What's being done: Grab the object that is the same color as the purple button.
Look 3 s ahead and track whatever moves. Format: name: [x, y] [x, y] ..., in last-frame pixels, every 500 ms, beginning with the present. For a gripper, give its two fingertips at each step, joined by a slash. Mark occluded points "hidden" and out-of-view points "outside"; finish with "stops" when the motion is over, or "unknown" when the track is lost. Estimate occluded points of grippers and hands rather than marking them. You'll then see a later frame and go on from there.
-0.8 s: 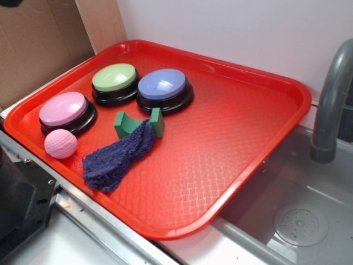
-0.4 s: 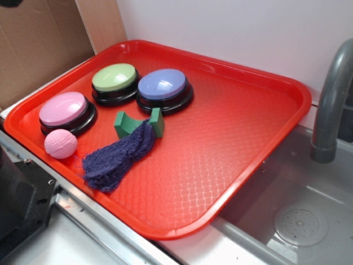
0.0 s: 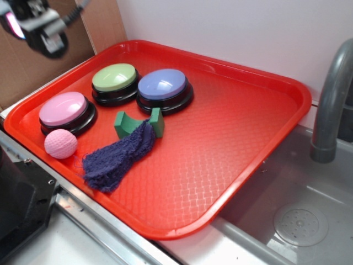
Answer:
dark purple cloth: [117, 157] [117, 157] [117, 157] [115, 151] [105, 119] [94, 87] [88, 68]
robot's right gripper: [32, 36]/[57, 48] [87, 96]/[115, 110] [110, 136]/[137, 155] [107, 152]/[133, 170] [104, 155]/[124, 168] [98, 116]/[115, 126] [67, 48]/[86, 54]

